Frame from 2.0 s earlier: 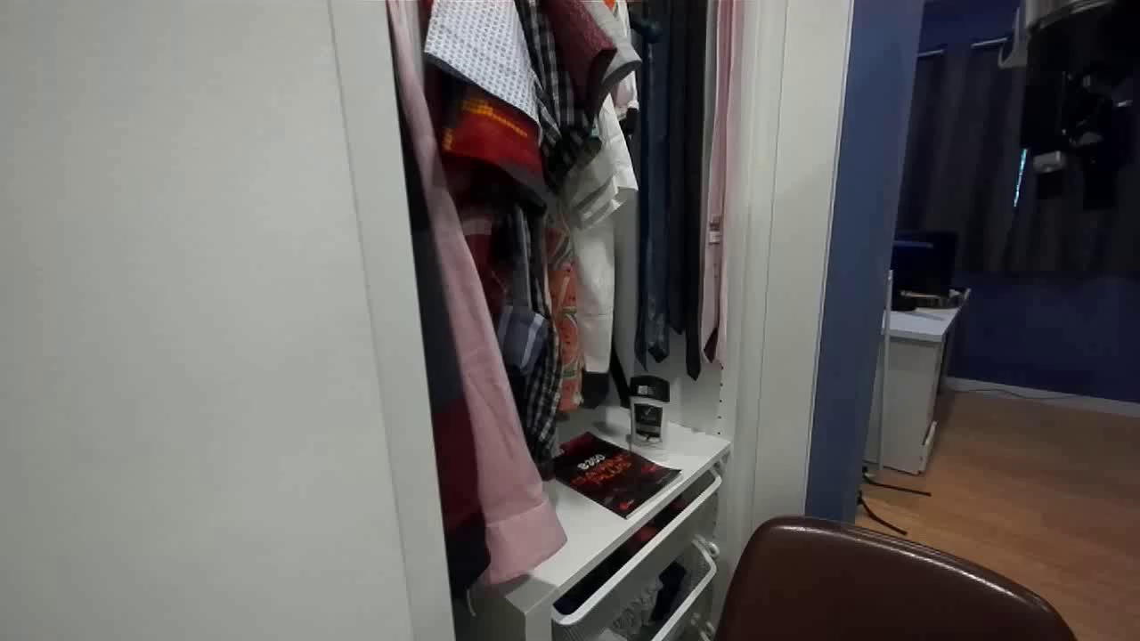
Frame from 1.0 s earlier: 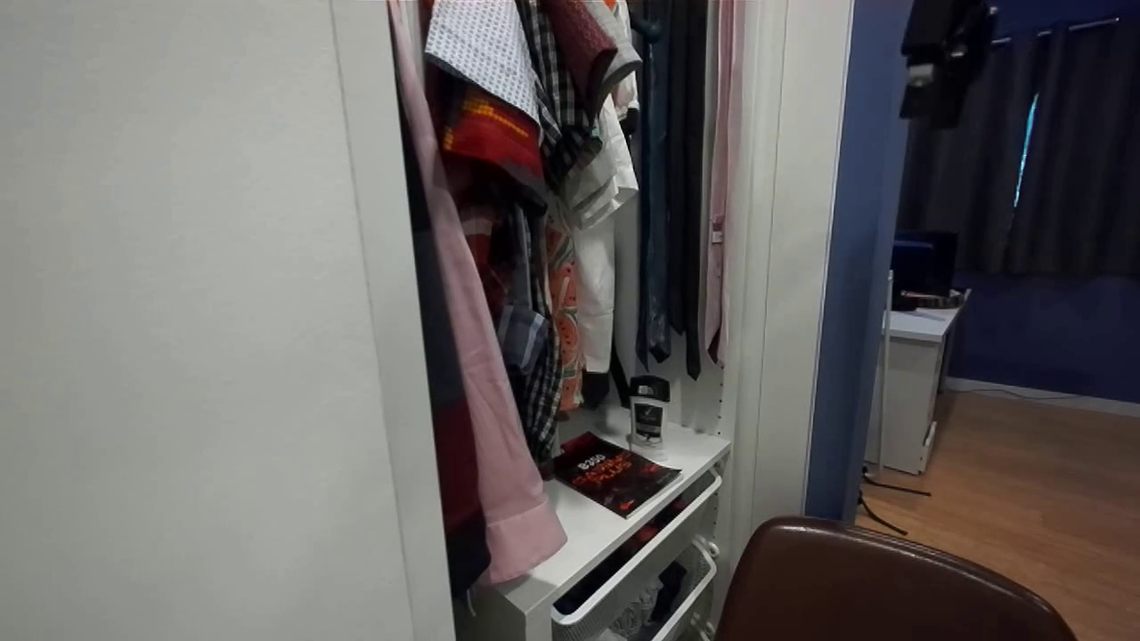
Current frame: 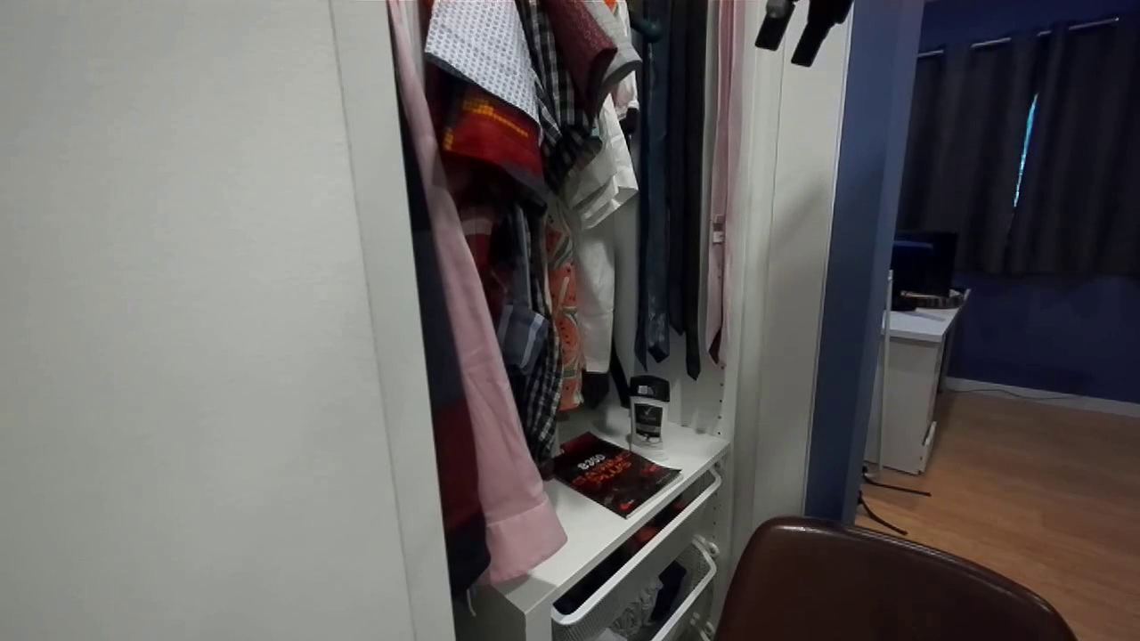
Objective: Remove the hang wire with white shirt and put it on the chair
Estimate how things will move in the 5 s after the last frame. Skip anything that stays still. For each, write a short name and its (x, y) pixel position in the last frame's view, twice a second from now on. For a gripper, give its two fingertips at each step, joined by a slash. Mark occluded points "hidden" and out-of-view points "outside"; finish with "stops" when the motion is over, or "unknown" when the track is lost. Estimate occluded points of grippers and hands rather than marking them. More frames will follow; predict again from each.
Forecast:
gripper: (801, 62)/(767, 48) (689, 5)/outside outside outside outside (595, 2)/outside (575, 2)/outside outside outside outside outside

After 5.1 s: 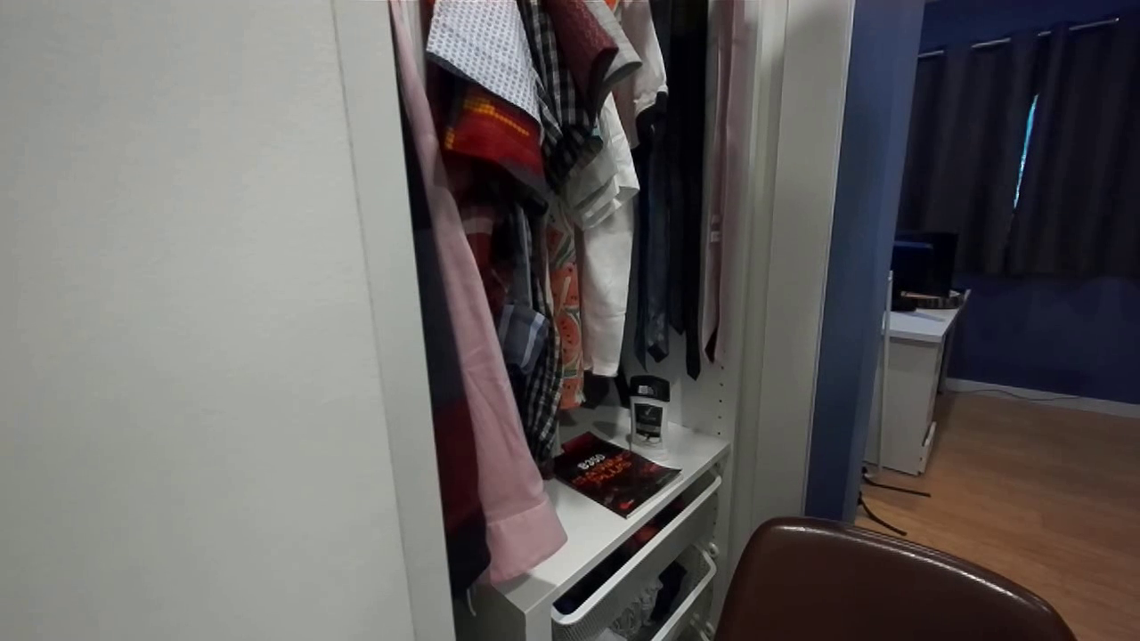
white polo shirt on wooden hanger: (586, 146) (582, 147) (579, 148) (584, 148) (586, 148) (584, 148) (581, 146) (583, 141) (588, 134) (594, 128) (606, 121)
gripper: outside outside outside outside outside (605, 6)/outside (584, 1)/outside outside outside outside outside

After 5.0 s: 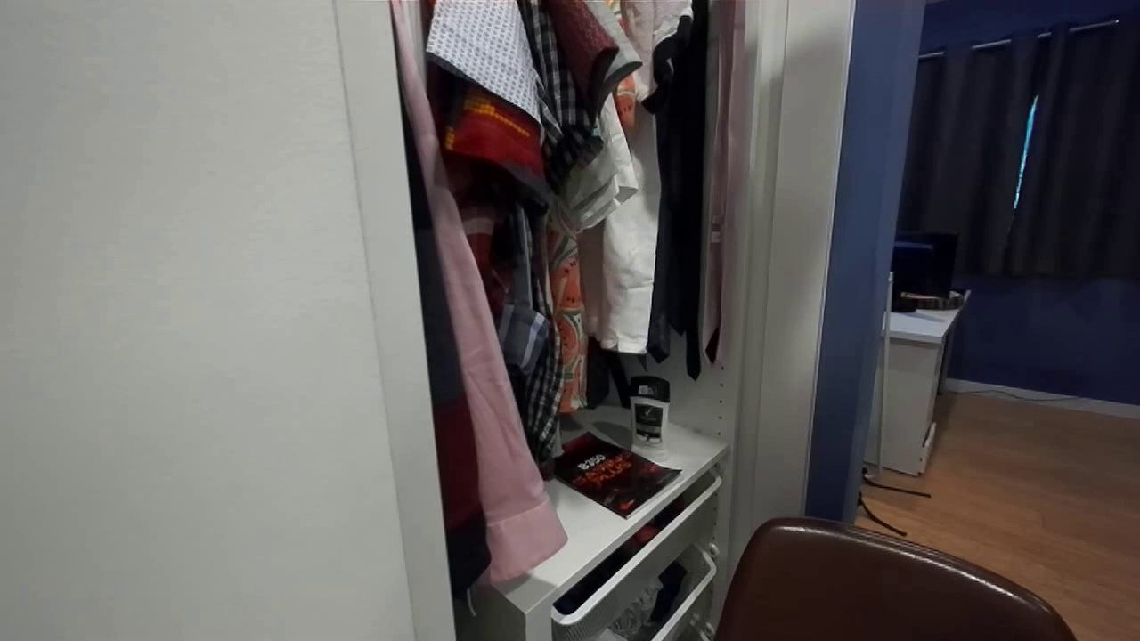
white polo shirt on wooden hanger: (606, 121) (626, 129) (686, 148) (752, 176) (812, 206) (819, 218) (847, 236) (935, 281) (993, 325) (1011, 363) (1015, 398)
gripper: outside outside outside outside outside outside outside outside outside (1094, 43)/(1094, 36) (1086, 99)/(1086, 93)

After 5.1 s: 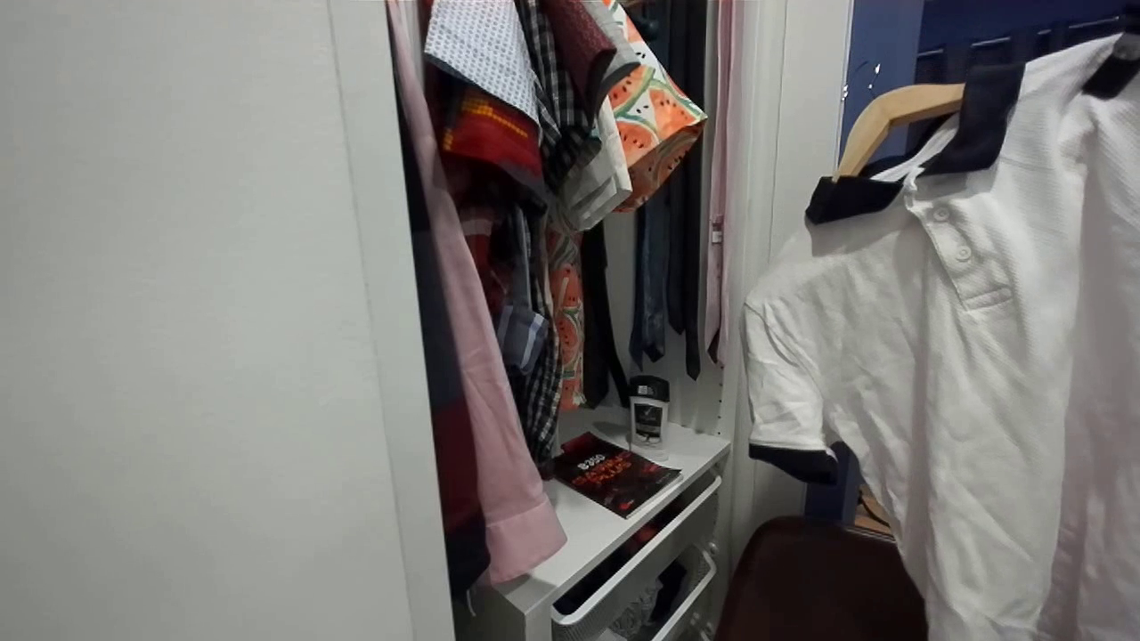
white polo shirt on wooden hanger: (1015, 402) (1010, 442) (989, 454) (955, 465) (942, 485) (939, 502) (920, 525) (901, 549) (896, 564) (908, 577) (923, 590)
gripper: (1084, 114)/(1084, 108) (1081, 183)/(1081, 178) (1050, 211)/(1049, 206) (998, 240)/(998, 237) (986, 263)/(986, 261) (979, 290)/(978, 287) (952, 322)/(951, 319) (935, 367)/(935, 365) (924, 394)/(924, 394) (927, 405)/(926, 405) (952, 448)/(951, 448)

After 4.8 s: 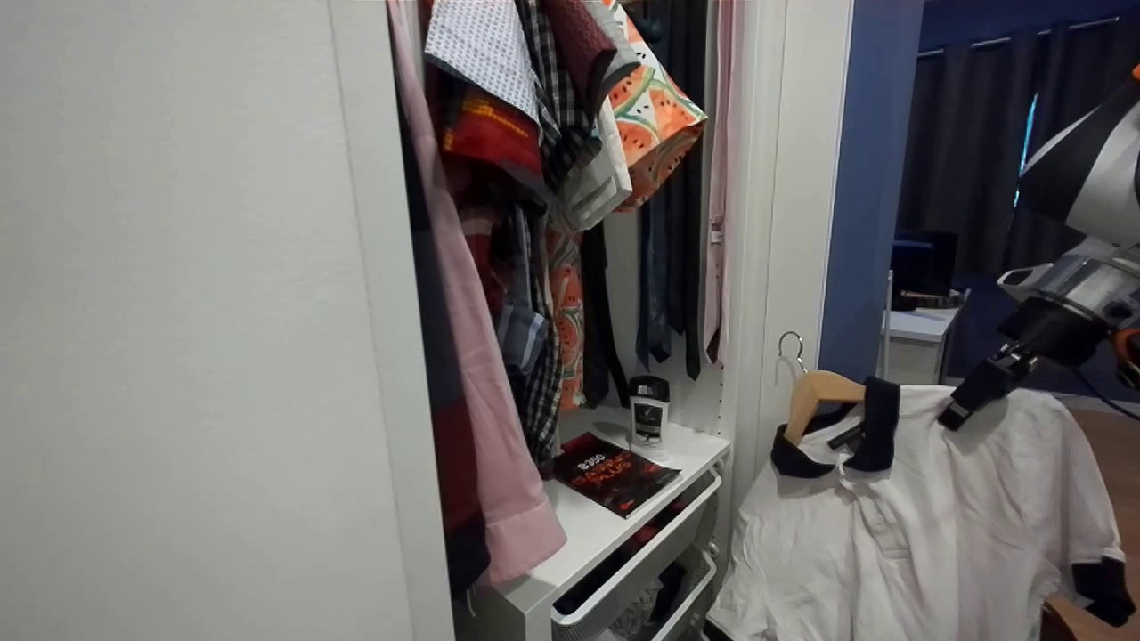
white polo shirt on wooden hanger: (917, 584) (925, 598) (918, 605) (907, 608) stops
gripper: (941, 430)/(941, 429) (956, 463)/(955, 463) (954, 482)/(952, 481) (972, 495)/(962, 495) (978, 483)/(954, 486) (970, 455)/(948, 464) (966, 395)/(954, 412) (1022, 364)/(1004, 376) (1062, 321)/(1046, 316) (1071, 282)/(1060, 274) (1070, 274)/(1061, 265)

